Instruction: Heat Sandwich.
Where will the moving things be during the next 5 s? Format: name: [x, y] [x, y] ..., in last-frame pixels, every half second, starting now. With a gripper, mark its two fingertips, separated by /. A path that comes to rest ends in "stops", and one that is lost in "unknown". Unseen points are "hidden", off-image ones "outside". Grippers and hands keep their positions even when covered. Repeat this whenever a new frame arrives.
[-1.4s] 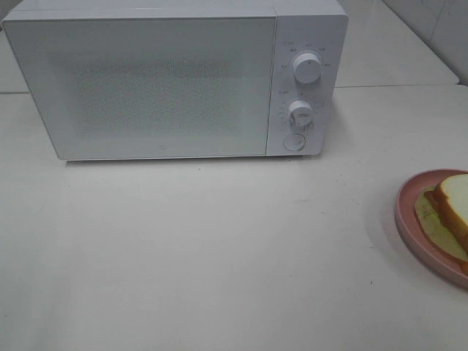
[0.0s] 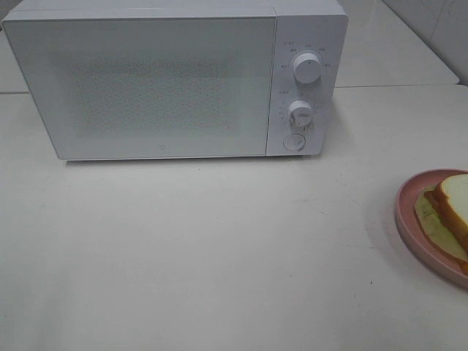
black robot gripper: outside outside [431, 111]/[436, 110] [396, 112]/[400, 111] [337, 113]/[341, 112] [310, 118]/[314, 118] [306, 125]/[309, 126] [301, 132]/[304, 135] [313, 151]/[314, 156] [315, 165]/[315, 170] [304, 158]/[304, 163]

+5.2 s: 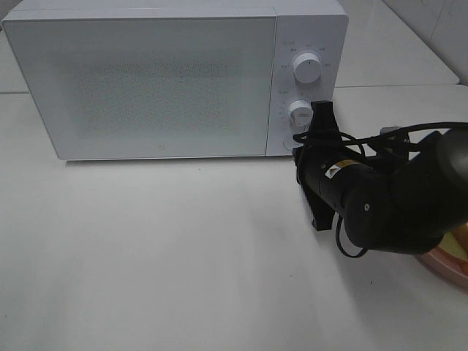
white microwave door: [150, 88] [150, 88] [150, 88] [150, 88] [138, 113] [119, 138] [101, 152] [86, 162] stops
black robot gripper: [298, 151]/[298, 156] [296, 147]/[296, 151] [294, 142]/[294, 146] [293, 140]/[293, 145] [292, 139]/[292, 144] [292, 140]/[292, 144] [294, 141]/[294, 146] [294, 144]/[295, 148] [291, 150]/[294, 153] [319, 191]/[323, 193] [339, 214]/[358, 211]

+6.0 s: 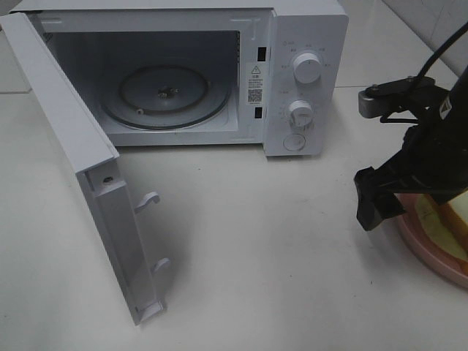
pink plate with sandwich: [462, 227] [462, 227] [462, 227] [462, 227] [462, 227] [463, 225] [465, 219] [467, 210] [467, 199] [462, 186] [438, 173]
black robot gripper: [367, 229]/[431, 212] [381, 232]/[445, 213] [373, 254]/[441, 233] [375, 260]/[432, 239] [388, 260]/[426, 244] [411, 254]/[423, 246] [422, 252]/[430, 243] [434, 246]/[442, 236] [438, 238]/[445, 228] [427, 231]/[434, 220] [404, 228]/[410, 216]

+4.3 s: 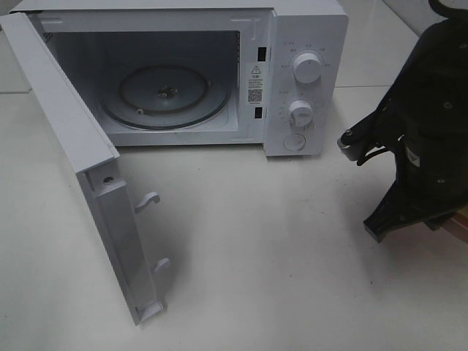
pink plate with sandwich: [467, 190] [455, 179] [413, 165] [369, 153] [314, 152] [267, 153] [241, 156] [232, 155] [209, 149] [178, 140] [169, 124]
black robot gripper: [434, 230]/[441, 219] [417, 233]/[423, 221] [384, 220]/[389, 208] [355, 211]/[359, 197] [338, 211]/[340, 196] [307, 205]/[309, 191] [293, 198]/[294, 185] [288, 192]/[290, 179] [264, 183]/[265, 171] [227, 170]/[229, 159] [212, 152]/[213, 142]

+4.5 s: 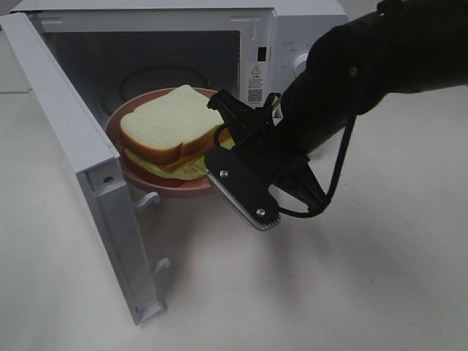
pink plate with sandwich: [178, 140] [169, 124] [160, 109] [155, 97] [154, 89] [158, 91] stops
black robot gripper: [227, 170]/[229, 159] [212, 152]/[213, 142] [196, 135]/[197, 126] [184, 123]/[184, 114] [175, 118]/[175, 110] [175, 121]/[175, 113] [175, 123]/[175, 115] [182, 136]/[178, 101] [192, 141]/[187, 99] [216, 156]/[213, 110] [244, 173]/[243, 124]

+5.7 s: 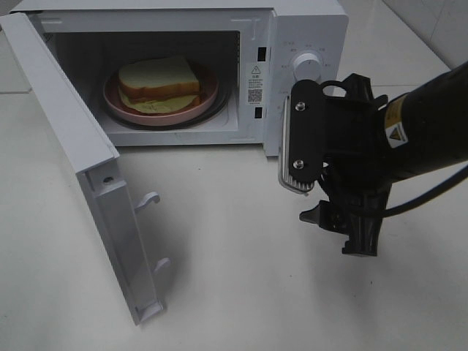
black robot gripper: [300, 216]/[305, 162] [370, 234]/[378, 183] [441, 252]/[452, 204] outside outside outside outside outside outside outside outside

